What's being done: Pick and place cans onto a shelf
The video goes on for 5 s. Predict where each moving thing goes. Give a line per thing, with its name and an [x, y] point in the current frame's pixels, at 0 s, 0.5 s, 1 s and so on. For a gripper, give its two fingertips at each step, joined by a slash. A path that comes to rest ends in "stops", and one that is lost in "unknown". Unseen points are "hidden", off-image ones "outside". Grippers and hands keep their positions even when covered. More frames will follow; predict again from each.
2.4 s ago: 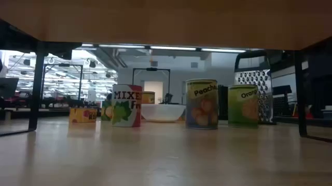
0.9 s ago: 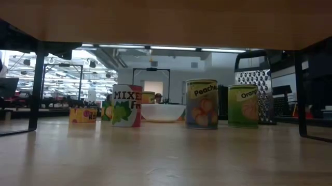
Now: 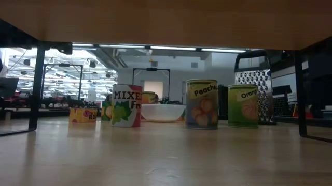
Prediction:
black robot gripper: outside outside outside outside outside [139, 47]/[145, 44] [150, 58]/[156, 56] [155, 77]/[160, 76] [153, 90]/[157, 88] [150, 93]/[154, 92] [148, 97]/[150, 95]

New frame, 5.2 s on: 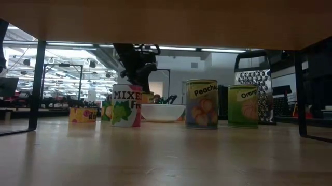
orange and red can: [145, 106] [144, 106] [142, 106] [144, 105] [148, 95] [154, 69] [162, 36] hidden hidden hidden hidden
black robot gripper: [147, 98]/[149, 96] [147, 99]/[148, 97] [148, 98]/[145, 98] [149, 96]/[147, 96] [153, 84]/[150, 84] [157, 57]/[154, 57] [162, 23]/[159, 24] outside outside outside outside

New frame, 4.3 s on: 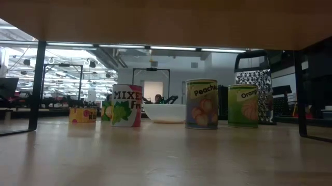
black robot gripper: outside outside outside outside outside outside outside outside [112, 67]/[114, 66] [111, 82]/[115, 81] [111, 97]/[115, 97]

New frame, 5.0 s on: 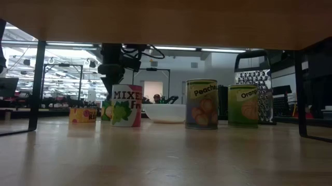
short green can: [111, 111] [111, 111] [111, 111] [112, 111] [113, 107] [118, 91] [127, 64] [134, 43] hidden hidden hidden
black robot gripper: [111, 97]/[115, 97] [111, 101]/[115, 101] [111, 105]/[116, 104] [110, 106]/[117, 105] [111, 102]/[118, 102] [115, 86]/[121, 85] [124, 58]/[127, 57] [131, 37]/[135, 36] outside outside outside

